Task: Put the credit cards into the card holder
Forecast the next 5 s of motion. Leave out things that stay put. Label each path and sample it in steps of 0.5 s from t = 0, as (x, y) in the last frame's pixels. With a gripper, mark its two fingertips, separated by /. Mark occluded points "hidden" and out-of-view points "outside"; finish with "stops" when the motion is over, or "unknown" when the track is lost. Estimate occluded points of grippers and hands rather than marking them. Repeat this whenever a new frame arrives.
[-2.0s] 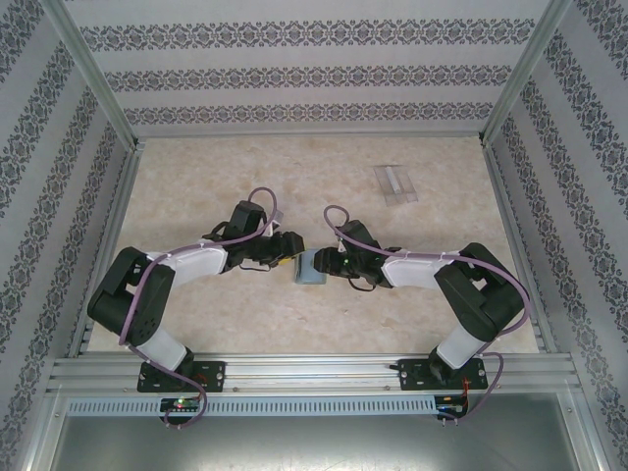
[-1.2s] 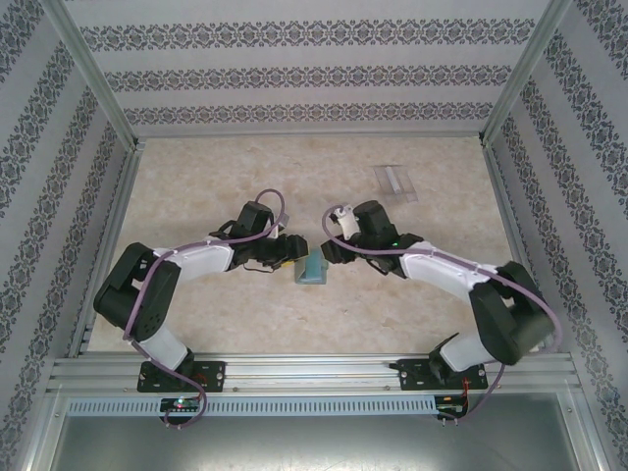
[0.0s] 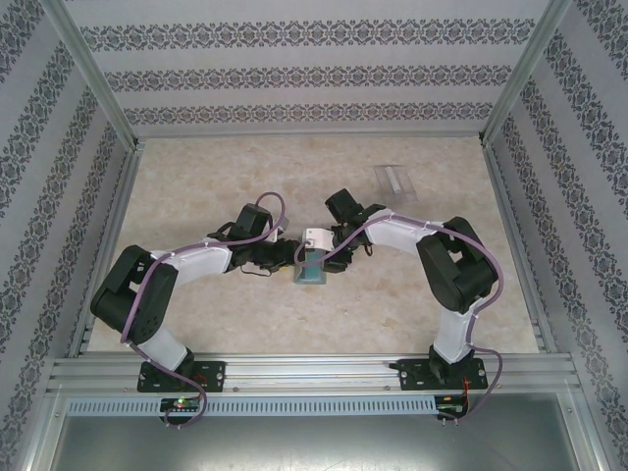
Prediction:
green card holder: (310, 267) (309, 267) (312, 267) (314, 267) (316, 260) (323, 260) (325, 261) (310, 266) (294, 270) (289, 268) (289, 268)
robot's left gripper: (296, 262)/(306, 258) (294, 265)/(304, 261) (290, 267)/(300, 263) (294, 259)/(304, 254) (300, 257)/(311, 252) (308, 247)/(319, 242) (312, 247)/(323, 244) (299, 253)/(311, 250) (288, 255)/(298, 252) (264, 251)/(279, 246) (252, 263)/(266, 256)
robot's right gripper: (326, 266)/(326, 248) (328, 271)/(328, 253) (326, 266)/(326, 262) (330, 259)/(330, 257) (329, 252)/(330, 244) (331, 248)/(345, 220) (358, 223)/(380, 226) (321, 256)/(346, 255) (307, 262)/(332, 260) (296, 266)/(322, 261) (287, 267)/(313, 258)

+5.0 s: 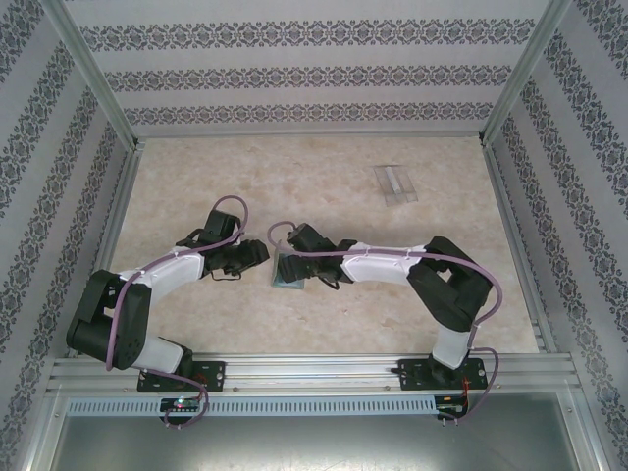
robot's left gripper: (252, 263)/(266, 256) (256, 262)/(269, 256) (260, 264)/(271, 258) (271, 265)/(280, 261) (283, 265)/(292, 261) (284, 265)/(293, 262) (285, 264)/(291, 261) (281, 262)/(290, 257) (285, 260)/(292, 257) stops
robot's right gripper: (287, 267)/(313, 258) (299, 262)/(317, 256) (311, 262)/(323, 258) (315, 266)/(322, 265) (316, 263)/(317, 263) (306, 261)/(307, 262) (293, 264)/(298, 265) (291, 259)/(300, 261) (293, 260)/(304, 263) (299, 254)/(309, 257) (300, 253)/(309, 256)

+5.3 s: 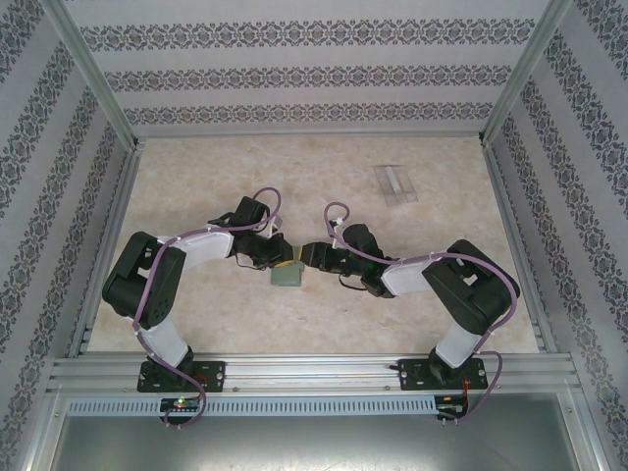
robot's left gripper: (292, 261)/(294, 260) (290, 264)/(295, 262) (293, 263)/(293, 263) (293, 261)/(293, 261) (289, 259)/(289, 259) (284, 259)/(284, 259) (280, 258)/(281, 258) (277, 260)/(278, 260) stops
robot's right gripper: (299, 252)/(308, 255) (299, 252)/(308, 255) (299, 253)/(308, 255) (295, 260)/(305, 262) (291, 271)/(302, 271) (290, 273)/(295, 273) stops

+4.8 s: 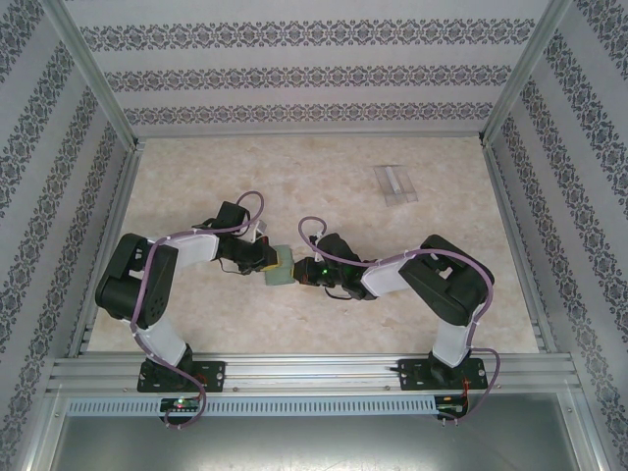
robot's left gripper: (278, 264)/(279, 264) (280, 259)/(280, 259) (280, 259)/(280, 258) (280, 261)/(280, 261) (279, 262)/(279, 262) (279, 263)/(279, 263) (279, 263)/(279, 263) (279, 264)/(279, 263) (279, 263)/(279, 263) (272, 258)/(282, 252) (206, 218)/(238, 206)
robot's right gripper: (294, 271)/(295, 271) (294, 271)/(295, 271) (294, 271)/(295, 271) (294, 271)/(295, 271) (294, 271)/(295, 271) (294, 268)/(300, 269) (284, 247)/(284, 247) (284, 261)/(285, 261) (284, 260)/(284, 260) (296, 257)/(299, 257) (364, 199)/(402, 200)

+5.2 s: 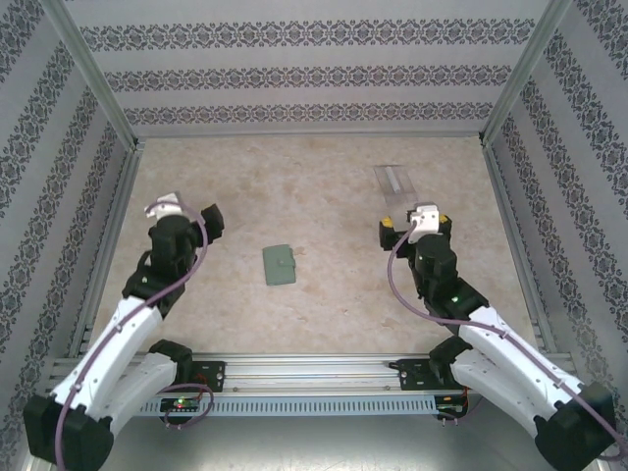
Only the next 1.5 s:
robot's left gripper: (175, 220)/(211, 208) (175, 235)/(210, 233) (181, 229)/(214, 227) (181, 226)/(214, 224)
robot's right gripper: (390, 218)/(429, 215) (420, 231)/(456, 235) (414, 214)/(448, 218) (413, 213)/(447, 217)

